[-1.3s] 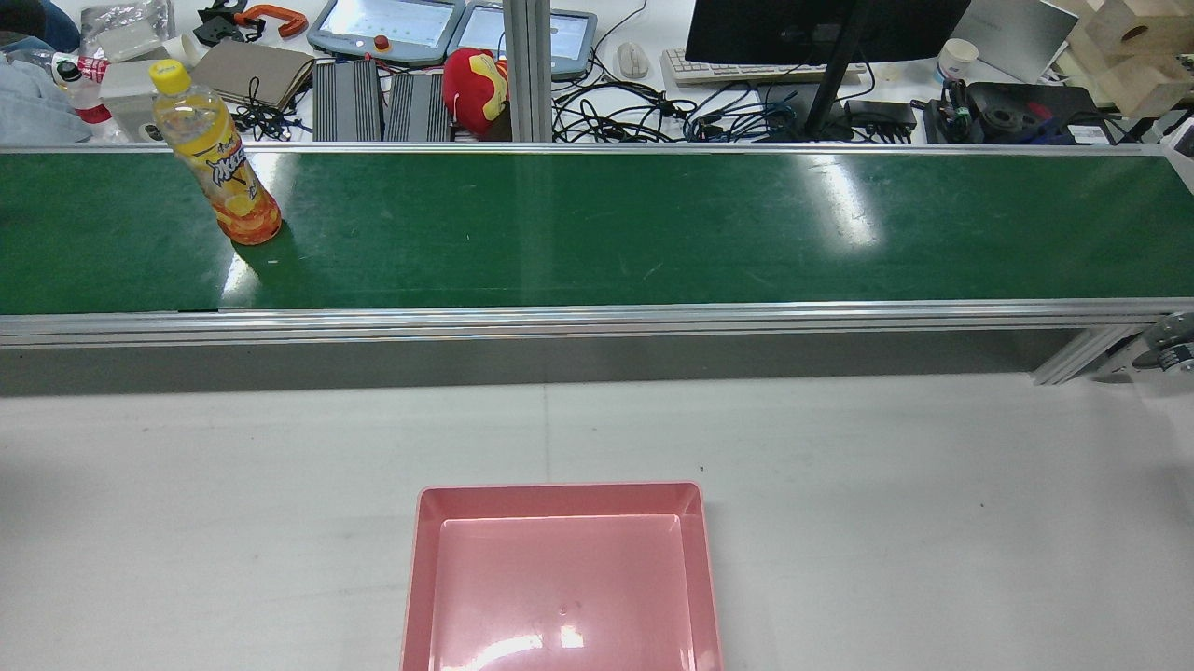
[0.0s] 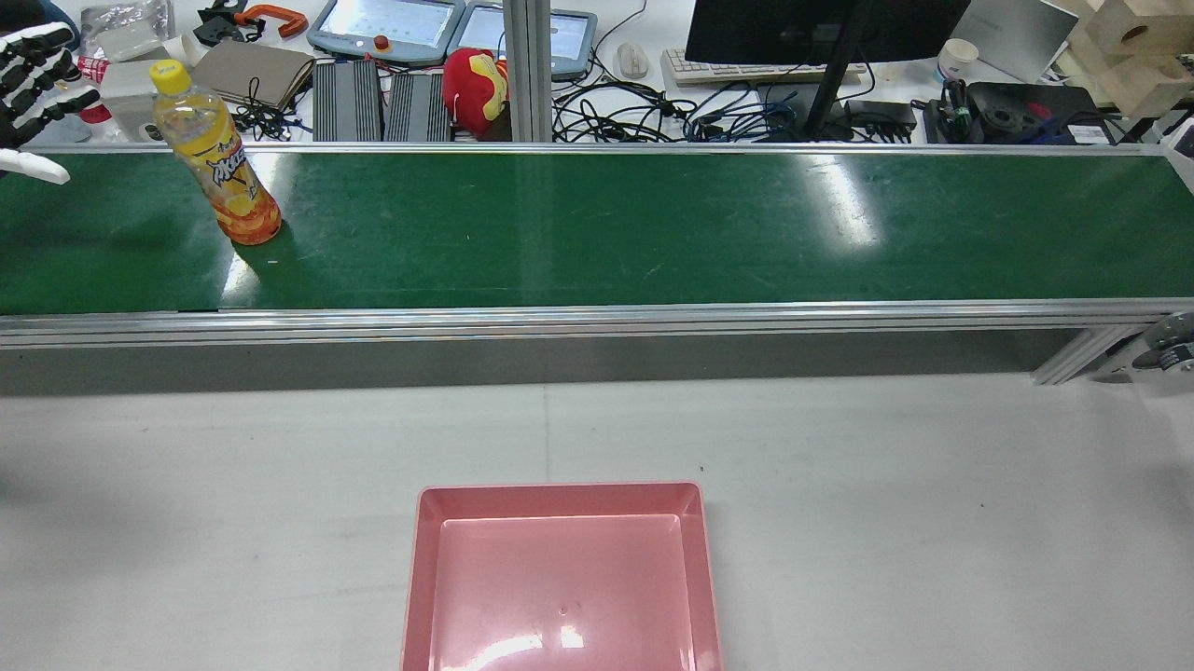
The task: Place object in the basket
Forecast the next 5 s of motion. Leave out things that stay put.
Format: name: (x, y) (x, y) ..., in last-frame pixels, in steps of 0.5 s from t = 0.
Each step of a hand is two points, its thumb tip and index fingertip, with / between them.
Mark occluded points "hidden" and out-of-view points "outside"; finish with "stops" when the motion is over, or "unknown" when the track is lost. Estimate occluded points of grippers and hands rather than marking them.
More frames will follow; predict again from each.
orange drink bottle with yellow cap: (216, 157) (216, 157) (216, 157) (218, 156) (229, 151) (220, 155) (259, 164) (383, 329) (477, 505) (486, 560) (458, 611)
five-fingered robot hand: (67, 177)/(71, 34) (142, 190)/(159, 58) (210, 199)/(238, 78) (242, 186)/(269, 75) (272, 162)/(286, 81) (263, 164)/(261, 127) (300, 175)/(307, 144) (425, 346)/(439, 311) (520, 533)/(541, 479) (514, 634)/(566, 547) (518, 654)/(598, 507)

